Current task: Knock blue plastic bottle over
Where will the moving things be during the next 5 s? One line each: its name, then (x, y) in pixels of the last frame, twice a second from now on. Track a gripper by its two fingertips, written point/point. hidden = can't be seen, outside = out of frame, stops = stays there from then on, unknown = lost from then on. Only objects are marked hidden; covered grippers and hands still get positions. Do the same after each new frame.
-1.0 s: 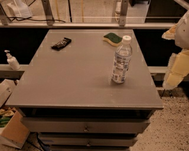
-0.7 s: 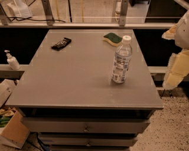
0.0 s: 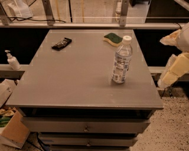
clear plastic bottle with blue label: (122, 62) (122, 62) (122, 62) (122, 62) (122, 62) (119, 62) (112, 62) (107, 61) (104, 60) (96, 61) (83, 64)
robot gripper: (161, 86)/(161, 41) (154, 80)/(157, 41) (147, 75)/(151, 39) (139, 71)/(143, 35) (126, 70)/(131, 34) (111, 70)/(118, 35) (97, 68)/(107, 34) (86, 65)/(102, 33) (77, 58)/(99, 31) (72, 55)/(96, 30) (73, 54)/(96, 31)

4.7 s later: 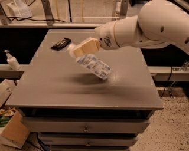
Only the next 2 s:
clear plastic bottle with blue label: (90, 63) (80, 65) (76, 66) stops
robot gripper: (72, 54)/(95, 30) (73, 54)/(97, 31) (85, 58)/(105, 34) (101, 62)/(118, 38) (118, 67)/(130, 42)

